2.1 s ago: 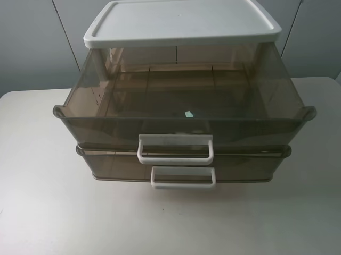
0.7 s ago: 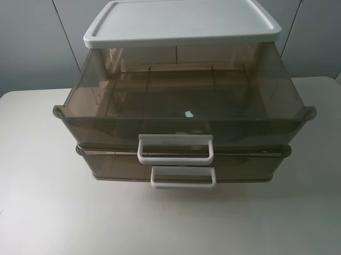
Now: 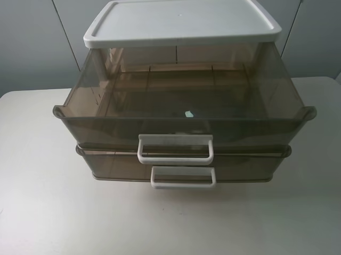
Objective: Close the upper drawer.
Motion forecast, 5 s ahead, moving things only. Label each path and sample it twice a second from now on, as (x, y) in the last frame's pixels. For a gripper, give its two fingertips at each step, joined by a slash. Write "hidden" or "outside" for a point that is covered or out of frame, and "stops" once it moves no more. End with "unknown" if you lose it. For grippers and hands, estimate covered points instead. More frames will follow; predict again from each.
translucent brown drawer with white handle: (184, 100) (184, 100) (184, 100) (184, 100) (184, 100) (184, 100) (184, 94) (184, 89) (184, 84) (183, 79) (183, 73)
black robot gripper: outside (313, 99)/(340, 186) (266, 107)/(264, 192) (208, 165)/(230, 244) (188, 179)/(204, 254) (185, 165)/(196, 254) (182, 147)/(191, 238) (179, 132)/(184, 219) (177, 119)/(179, 201) (174, 106)/(175, 183) (173, 92)/(171, 164)

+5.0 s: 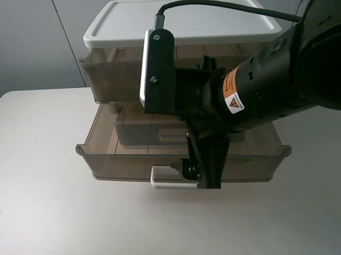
translucent brown drawer with white handle: (183, 73) (183, 69) (183, 68) (183, 68) (183, 68) (183, 68) (183, 65) stops
translucent brown drawer with white handle: (183, 139) (183, 134) stops
black robot gripper: (173, 93)/(171, 165) (174, 84)/(173, 151) (174, 87)/(170, 151) (178, 92)/(167, 153) (181, 91)/(168, 150) (181, 88)/(165, 143) (177, 83)/(160, 137) (192, 73)/(171, 126) outside outside outside

